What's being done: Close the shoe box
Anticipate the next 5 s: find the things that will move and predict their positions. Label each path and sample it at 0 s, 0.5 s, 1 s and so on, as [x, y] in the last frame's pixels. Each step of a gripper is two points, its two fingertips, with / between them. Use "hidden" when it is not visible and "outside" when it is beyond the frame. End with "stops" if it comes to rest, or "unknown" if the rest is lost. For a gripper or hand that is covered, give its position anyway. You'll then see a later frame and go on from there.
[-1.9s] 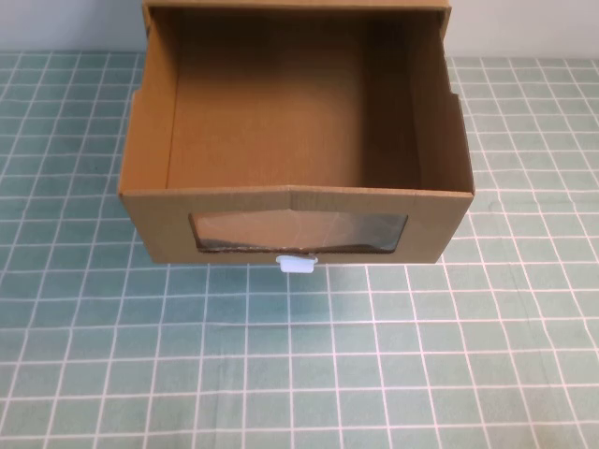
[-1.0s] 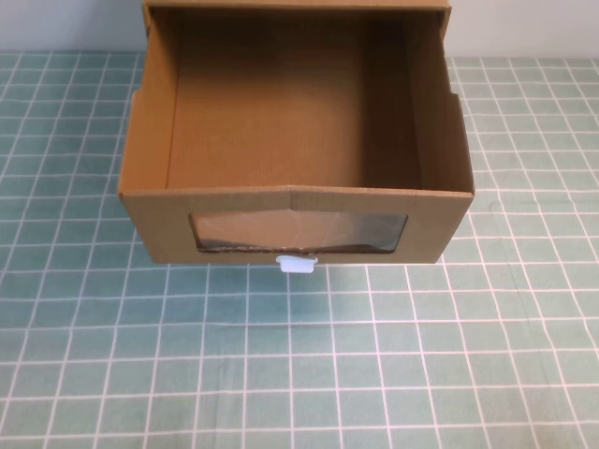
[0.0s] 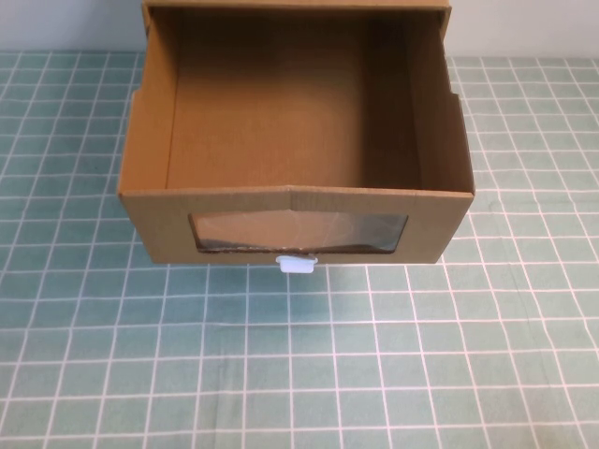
brown cardboard shoe box drawer: [296, 138] [296, 138] [296, 138] [296, 140] [297, 140] [297, 140] [296, 139] [295, 133] [294, 116] [295, 91] [295, 76]
right gripper: outside outside outside outside outside outside [521, 290]/[522, 271] [350, 227]/[349, 208] [289, 160]/[287, 142] [294, 90]/[293, 72] [296, 63]/[296, 43]

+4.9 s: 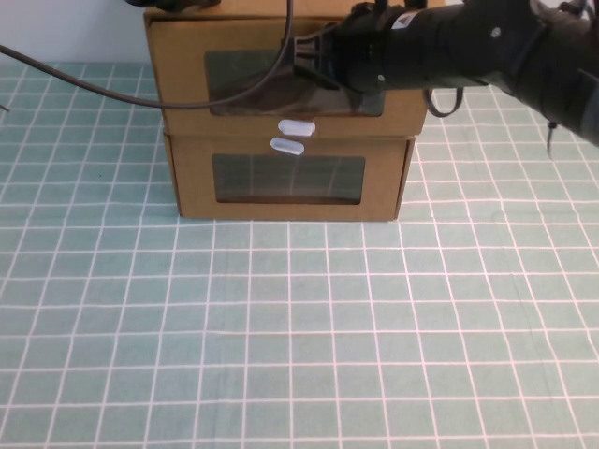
brown cardboard shoe box drawer: [295, 77] [295, 75] [295, 75] [295, 72] [294, 66] [294, 60] stops
right gripper: [296, 64]/[296, 44] [294, 60]/[296, 39] [296, 38]/[298, 19] [300, 24]/[302, 6] [382, 45]/[381, 26] [489, 75]/[484, 52] outside outside outside outside outside

